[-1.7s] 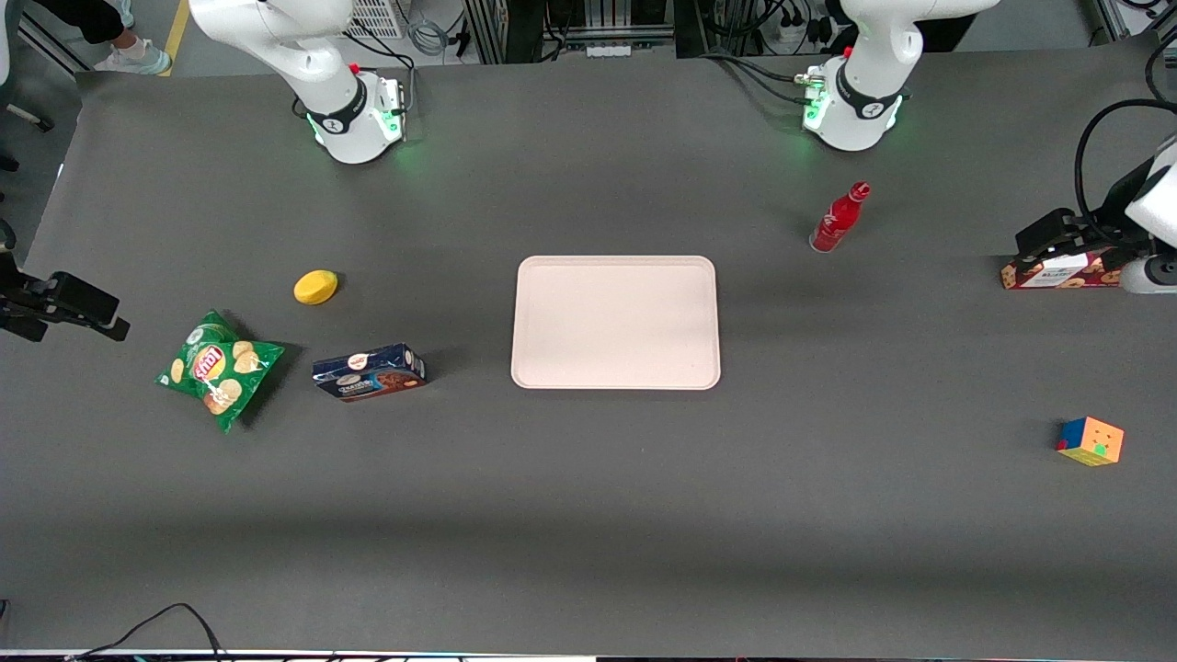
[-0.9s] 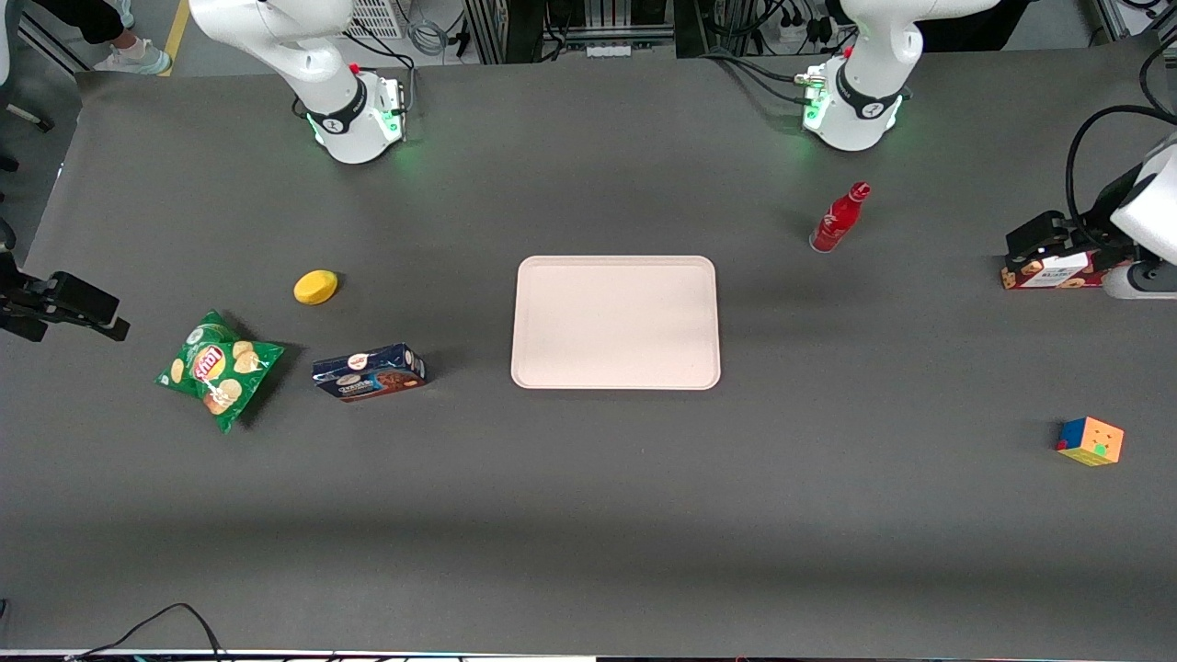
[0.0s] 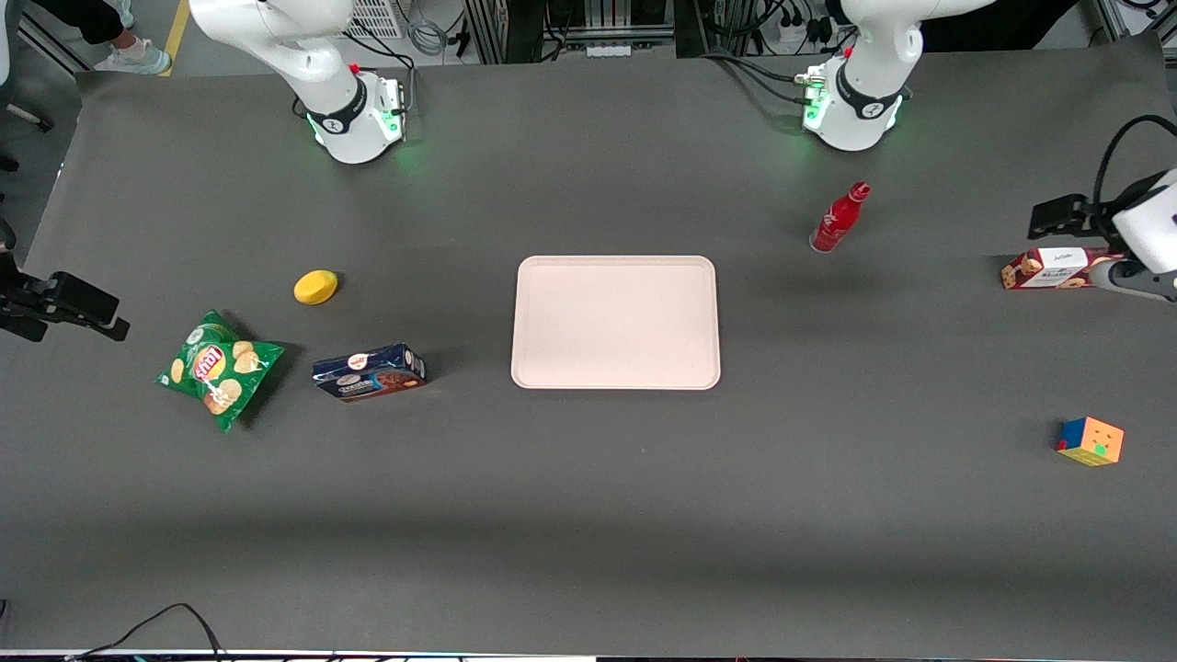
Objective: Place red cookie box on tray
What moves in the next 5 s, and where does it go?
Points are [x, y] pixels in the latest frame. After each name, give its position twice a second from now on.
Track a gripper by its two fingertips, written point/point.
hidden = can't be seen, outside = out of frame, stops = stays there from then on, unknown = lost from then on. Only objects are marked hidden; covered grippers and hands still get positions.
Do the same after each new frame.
red cookie box: [1087, 269] [1087, 269] [1087, 269] [1087, 269] [1087, 269] [1087, 269] [1087, 269] [1087, 269] [1087, 269] [1095, 270] [1132, 289]
gripper: [1035, 231]/[1110, 245] [1138, 197]/outside outside [1165, 187]/outside [1118, 207]/[1134, 254] [1111, 219]/[1127, 265] [1099, 230]/[1114, 273] [1092, 233]/[1106, 276] [1082, 234]/[1096, 276] [1088, 254]/[1094, 269] [1148, 288]/[1154, 299]

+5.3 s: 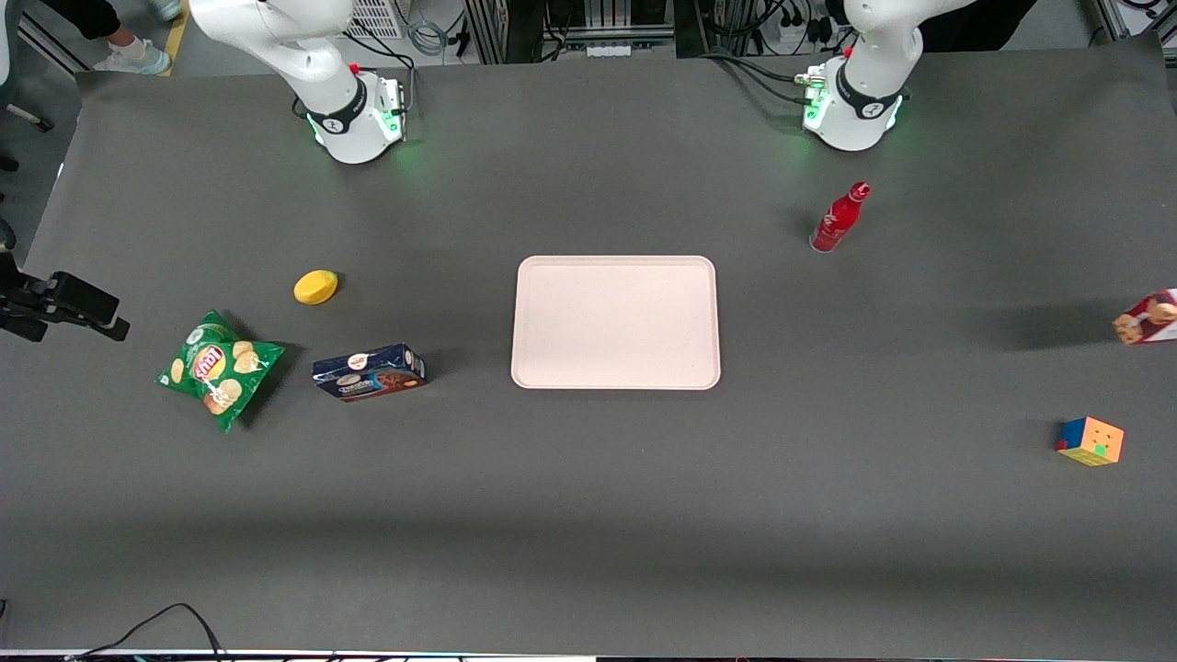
red cookie box: [1170, 313] [1173, 328] [1141, 344] [1037, 342] [894, 323] [751, 304] [699, 296] [692, 297] [697, 309] stops
gripper: outside outside outside [1022, 325]/[1036, 335] [830, 301]/[845, 306] [721, 270]/[735, 272] [678, 271]/[690, 272] [680, 277]/[692, 278] [689, 300]/[700, 300] [687, 302]/[700, 301] [669, 302]/[714, 301]

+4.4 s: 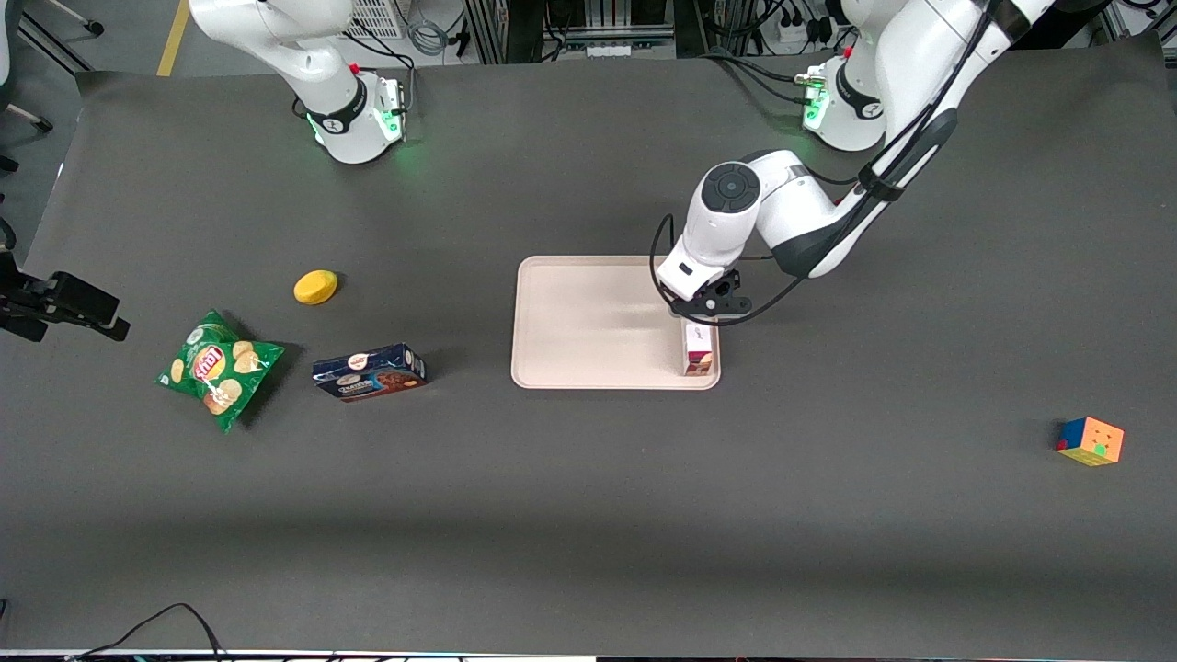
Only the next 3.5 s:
gripper: [687, 301]/[699, 301] [674, 302]/[710, 301] [669, 309]/[718, 307] [671, 311]/[728, 310] [735, 263]/[803, 278] [908, 241]/[990, 258] [947, 260]/[1024, 270] [931, 257]/[1006, 268]

